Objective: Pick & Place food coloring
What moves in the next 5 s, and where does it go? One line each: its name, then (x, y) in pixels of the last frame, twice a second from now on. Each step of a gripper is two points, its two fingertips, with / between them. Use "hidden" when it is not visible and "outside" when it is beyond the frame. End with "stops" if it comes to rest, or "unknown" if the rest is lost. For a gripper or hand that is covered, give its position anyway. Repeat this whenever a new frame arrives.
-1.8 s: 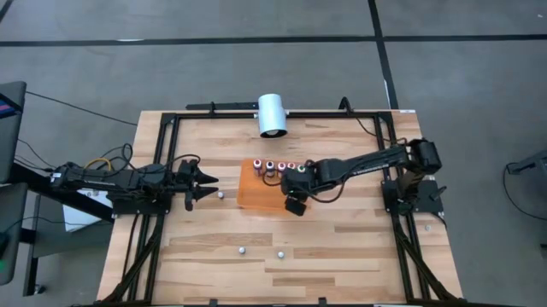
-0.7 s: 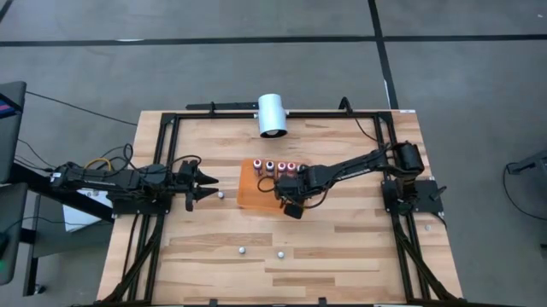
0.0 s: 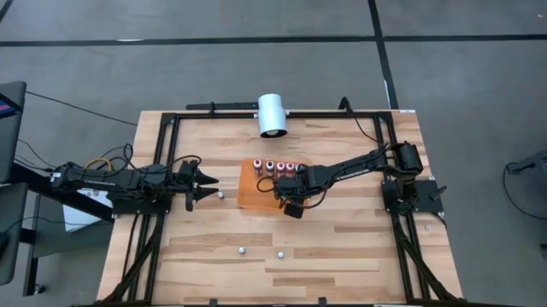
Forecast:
robot's left gripper: (219, 181)/(219, 189) (219, 181)/(219, 189) (219, 181)/(219, 189) (219, 183)/(218, 191) (219, 187)/(217, 194) (214, 188)/(209, 195) (215, 185)/(210, 193) (219, 189)/(218, 197) (212, 194)/(213, 201) (208, 194)/(211, 201) (210, 188)/(214, 195)
robot's right gripper: (293, 195)/(294, 191) (293, 197)/(295, 191) (298, 196)/(299, 190) (301, 189)/(302, 181) (317, 216)/(317, 208) (326, 214)/(326, 206) (332, 188)/(333, 180) (344, 179)/(345, 172) (344, 186)/(344, 179) stops

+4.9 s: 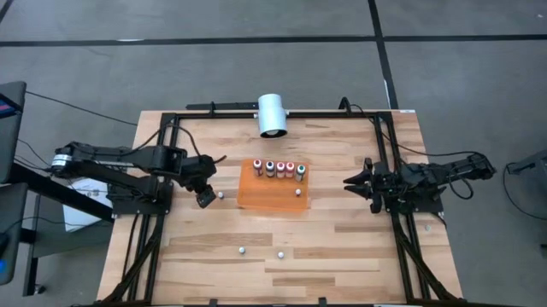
robot's left gripper: (209, 187)/(214, 194) (211, 188)/(215, 196) (215, 188)/(219, 195) (217, 186)/(222, 193) (216, 186)/(222, 192) (217, 189)/(223, 195) (217, 193)/(223, 199) (217, 193)/(223, 199) (219, 195)/(222, 198) (218, 188)/(221, 190) (247, 178)/(249, 181)

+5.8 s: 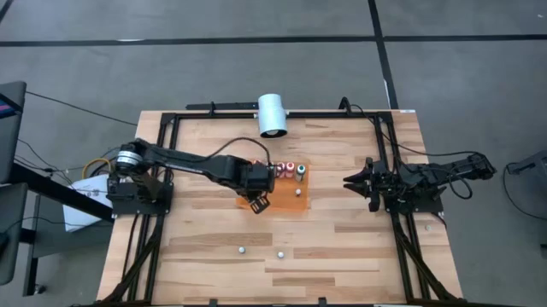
robot's left gripper: (255, 189)/(257, 192) (249, 189)/(251, 192) (250, 188)/(252, 191) (250, 188)/(252, 192) (248, 186)/(252, 193) (245, 179)/(249, 186) (235, 216)/(240, 224) (234, 241)/(241, 248) (235, 241)/(242, 247) (235, 246)/(242, 251) (237, 245)/(244, 250)

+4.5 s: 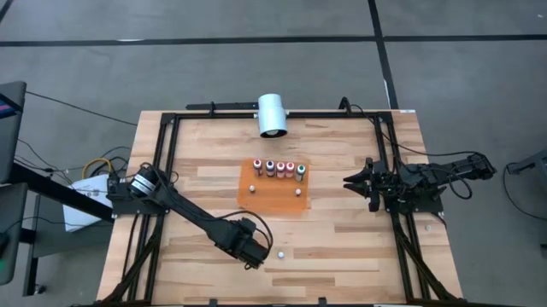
robot's left gripper: (235, 246)/(242, 251) (237, 245)/(244, 250) (237, 246)/(244, 250) (239, 247)/(242, 249) (242, 238)/(245, 240) (260, 209)/(263, 212) (264, 181)/(267, 183) (263, 183)/(266, 185) (259, 184)/(262, 186) (260, 190)/(262, 193) (259, 191)/(262, 193)

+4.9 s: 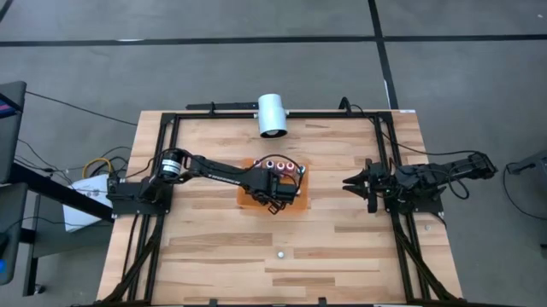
robot's left gripper: (259, 191)/(261, 194) (259, 187)/(262, 190) (260, 187)/(263, 191) (258, 184)/(264, 190) (244, 176)/(251, 184) (235, 173)/(242, 181) (236, 187)/(239, 195) (224, 199)/(224, 208) (212, 202)/(210, 211) (213, 203)/(210, 213) (218, 195)/(217, 204)
robot's right gripper: (343, 187)/(342, 182) (343, 187)/(342, 182) (343, 187)/(342, 182) (343, 187)/(342, 182) (342, 186)/(342, 182) (341, 193)/(340, 188) (322, 210)/(321, 204) (288, 226)/(287, 220) (279, 249)/(278, 243) (284, 255)/(283, 249) (285, 255)/(284, 249)

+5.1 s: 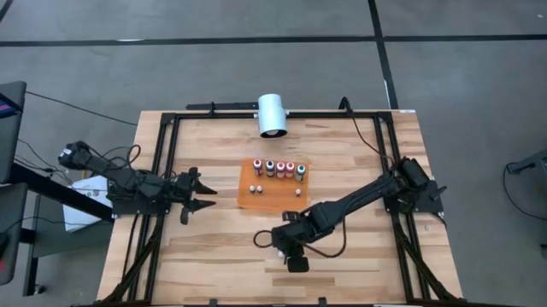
robot's right gripper: (284, 253)/(283, 247) (285, 259)/(285, 254) (280, 258)/(280, 250) (280, 258)/(279, 249) (280, 256)/(280, 247) (280, 261)/(280, 252) (279, 261)/(279, 252) (279, 260)/(279, 253) (275, 255)/(275, 251) (268, 220)/(268, 216) (273, 198)/(274, 194)

